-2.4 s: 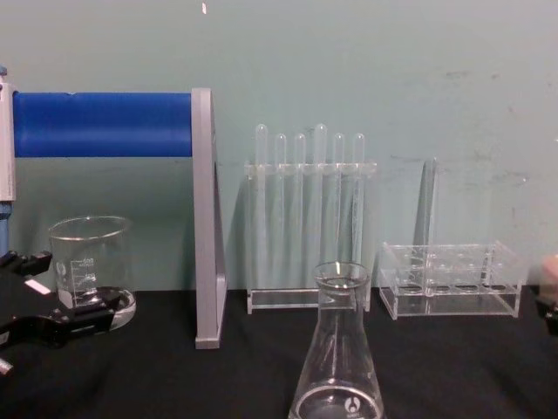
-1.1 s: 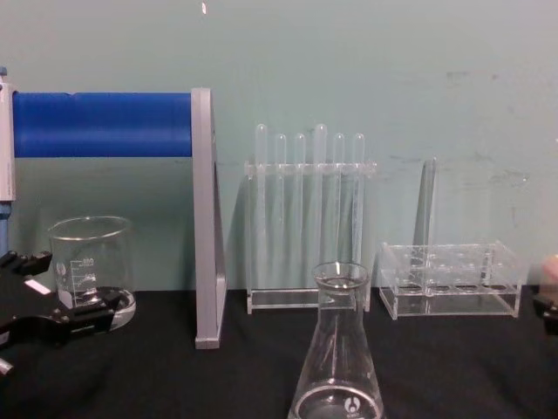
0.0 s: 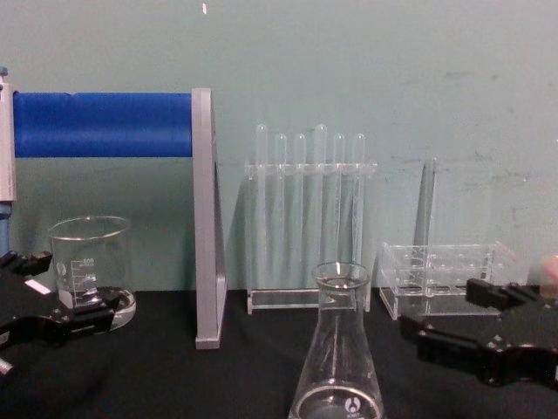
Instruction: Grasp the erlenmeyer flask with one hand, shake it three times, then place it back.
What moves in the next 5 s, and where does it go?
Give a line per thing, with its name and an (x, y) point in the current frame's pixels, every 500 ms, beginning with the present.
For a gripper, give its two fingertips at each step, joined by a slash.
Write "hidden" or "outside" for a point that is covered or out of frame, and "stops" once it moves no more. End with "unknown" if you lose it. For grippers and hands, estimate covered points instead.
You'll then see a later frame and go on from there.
glass erlenmeyer flask: (337, 366) (337, 366) (337, 366) (337, 366) (337, 366) (337, 366) (344, 353) (352, 337) (371, 301) (379, 285) (378, 287)
robot's right gripper: (410, 317)/(473, 284) (360, 333)/(422, 293) (317, 327)/(377, 288) (302, 312)/(362, 278) (295, 308)/(355, 274) (299, 304)/(351, 275) (312, 297)/(340, 282) (323, 269)/(351, 255) (352, 206)/(381, 194) stops

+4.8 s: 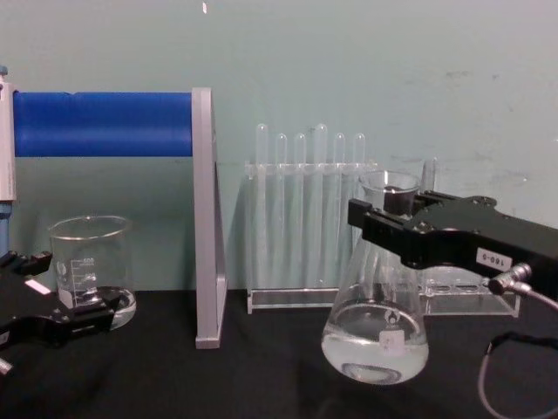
glass erlenmeyer flask: (379, 286) (377, 289) (325, 311) (265, 341) (238, 357) (314, 314) (412, 268) (467, 259) (429, 269) (330, 291) (232, 314)
robot's right gripper: (356, 205)/(386, 194) (354, 207)/(384, 196) (325, 218)/(355, 206) (226, 249)/(260, 231) (172, 270)/(209, 248) (286, 223)/(318, 210) (417, 183)/(448, 175) (482, 176)/(513, 169) (402, 184)/(433, 176) (252, 202)/(286, 190) (197, 221)/(234, 205)

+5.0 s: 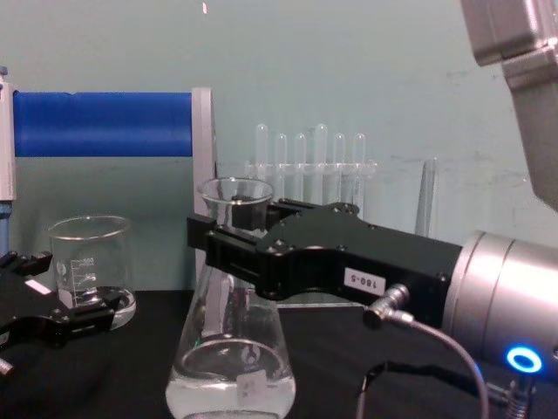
glass erlenmeyer flask: (232, 314) (313, 288) (409, 254) (417, 254) (425, 255) (334, 280) (259, 309) (316, 296) (403, 273) (490, 250) (465, 255)
robot's right gripper: (197, 221)/(234, 205) (275, 200)/(308, 189) (391, 174)/(421, 166) (469, 165)/(500, 158) (429, 174)/(459, 166) (306, 196)/(337, 185) (214, 221)/(249, 205) (260, 206)/(293, 191) (395, 178)/(425, 169) (488, 170)/(520, 162) (441, 177)/(472, 168)

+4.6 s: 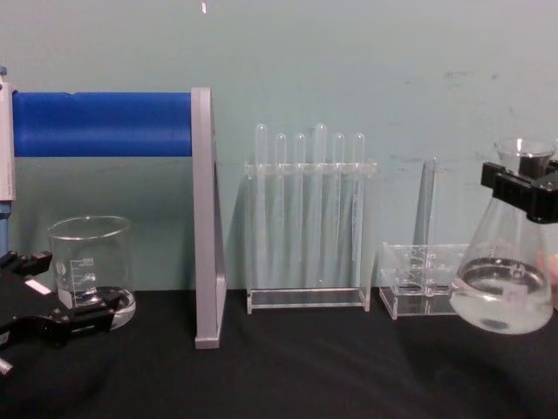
glass erlenmeyer flask: (507, 245) (454, 258) (401, 270) (369, 289) (367, 317) (364, 346) (362, 360) (360, 364) stops
robot's right gripper: (490, 169)/(522, 161) (421, 179)/(452, 170) (350, 190)/(381, 180) (344, 211)/(374, 200) (339, 253)/(368, 241) (338, 278)/(367, 266) (335, 291)/(364, 278) (335, 293)/(364, 280) (325, 296)/(372, 276) (318, 300)/(381, 273) (323, 311)/(383, 278)

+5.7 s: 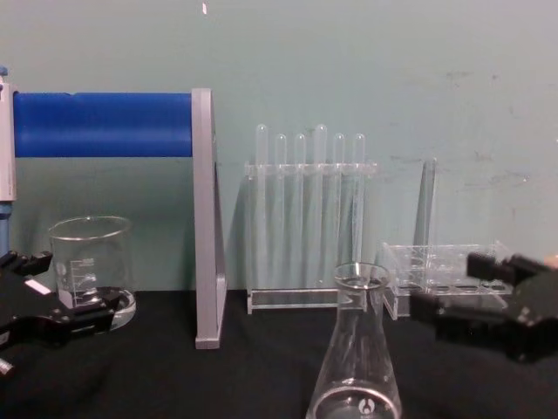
robot's right gripper: (412, 301)/(468, 263) (476, 231)/(549, 204) (469, 276)/(539, 229) stops

